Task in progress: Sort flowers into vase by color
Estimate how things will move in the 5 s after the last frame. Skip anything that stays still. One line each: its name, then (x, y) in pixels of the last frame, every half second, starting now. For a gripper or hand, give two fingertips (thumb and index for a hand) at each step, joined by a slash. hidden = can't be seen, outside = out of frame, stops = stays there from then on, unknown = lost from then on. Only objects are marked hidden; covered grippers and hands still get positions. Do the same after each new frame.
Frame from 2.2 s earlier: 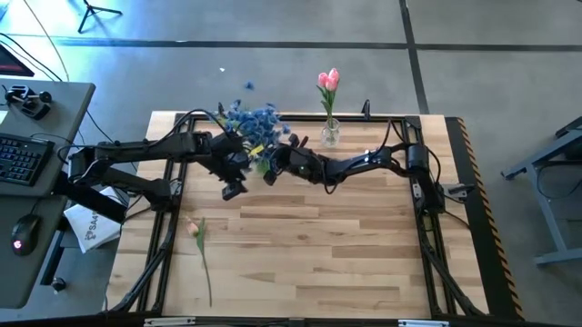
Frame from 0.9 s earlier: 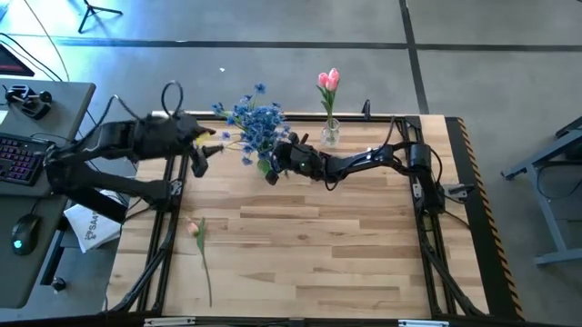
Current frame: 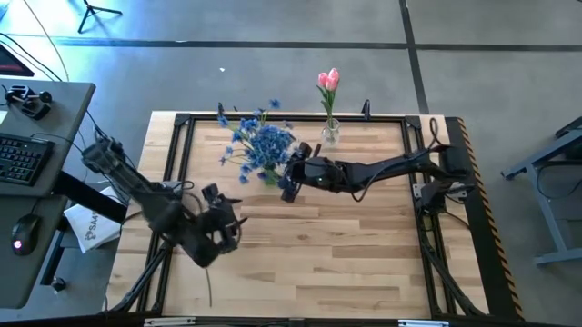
green vase with blue flowers: (265, 148) (266, 148) (266, 148) (268, 146) (271, 147) (267, 143) (252, 126) (236, 108) (225, 105) (228, 106) (232, 106)
robot's left gripper: (242, 200)/(248, 215) (253, 190)/(258, 203) (259, 167)/(266, 178) (267, 160)/(272, 168) (272, 161)/(272, 162) (269, 159)/(269, 160) (256, 146)/(257, 146) (237, 127)/(238, 127) (234, 129)/(239, 133) (232, 131)/(239, 137) (232, 130)/(239, 137)
robot's right gripper: (272, 172)/(276, 161) (272, 173)/(277, 158) (272, 177)/(276, 162) (272, 178)/(276, 163) (273, 183)/(277, 167) (292, 207)/(293, 191) (299, 210)/(301, 197) (300, 217)/(302, 203) stops

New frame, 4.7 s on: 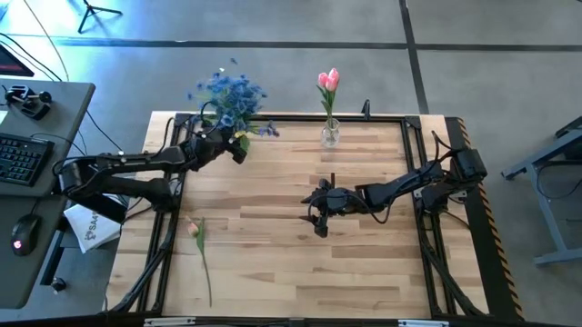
pale pink tulip: (201, 251) (201, 251) (201, 251) (201, 251) (201, 251) (203, 250) (203, 244) (244, 227) (274, 207) (283, 197) (282, 197)
robot's left gripper: (235, 128)/(242, 134) (227, 134)/(234, 141) (213, 155)/(221, 162) (201, 187)/(208, 194) (201, 241)/(208, 247) (194, 238)/(203, 241) (208, 236)/(209, 236) (252, 221)/(252, 221) (282, 205)/(282, 205) (285, 200)/(285, 200) (285, 200)/(285, 201)
robot's right gripper: (299, 217)/(301, 203) (299, 217)/(301, 203) (300, 217)/(301, 203) (300, 218)/(301, 203) (300, 218)/(301, 203) (299, 218)/(300, 203) (302, 220)/(302, 206) (296, 238)/(293, 223) (300, 243)/(298, 228) (294, 218)/(296, 204) (286, 209)/(287, 202)

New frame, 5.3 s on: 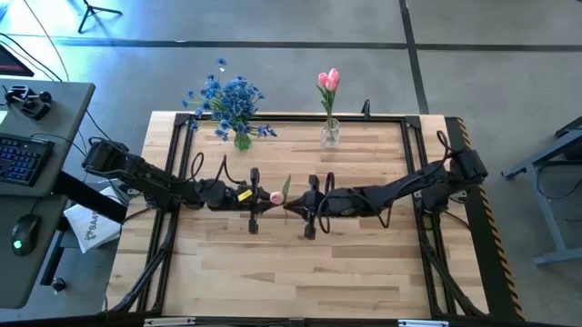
pale pink tulip: (282, 198) (288, 194) (332, 135) (333, 104) (331, 106) (329, 115) stops
robot's left gripper: (285, 200)/(285, 201) (281, 198)/(281, 204) (274, 195)/(275, 203) (275, 196)/(277, 204) (276, 196)/(277, 204) (275, 196)/(277, 204) (275, 194)/(276, 202) (275, 194)/(277, 202) (269, 188)/(271, 196) (244, 178)/(245, 186) (228, 171)/(230, 179)
robot's right gripper: (285, 206)/(285, 205) (293, 200)/(293, 200) (331, 148)/(331, 148) (339, 102)/(339, 102) (335, 107)/(335, 107) (340, 118)/(348, 112) (346, 165)/(348, 158) (357, 201)/(356, 198) (364, 203)/(364, 202) stops

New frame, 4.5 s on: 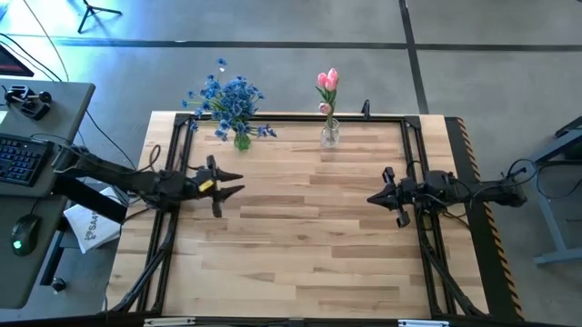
robot's left gripper: (244, 178)/(245, 186) (228, 171)/(230, 179) (224, 174)/(225, 182) (227, 166)/(228, 171) stops
robot's right gripper: (368, 200)/(368, 200) (368, 200)/(368, 200) (368, 200)/(368, 200) (368, 199)/(368, 199) (366, 188)/(366, 188) stops

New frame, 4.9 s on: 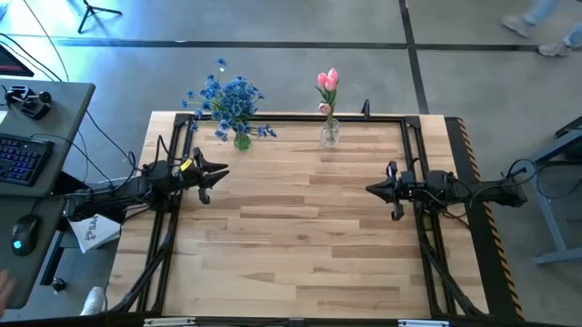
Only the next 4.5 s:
human hand: (0, 283)/(5, 271) (6, 253)/(16, 242) (12, 223)/(26, 213) (11, 223)/(27, 215) (11, 223)/(27, 216) (13, 222)/(28, 217) stops

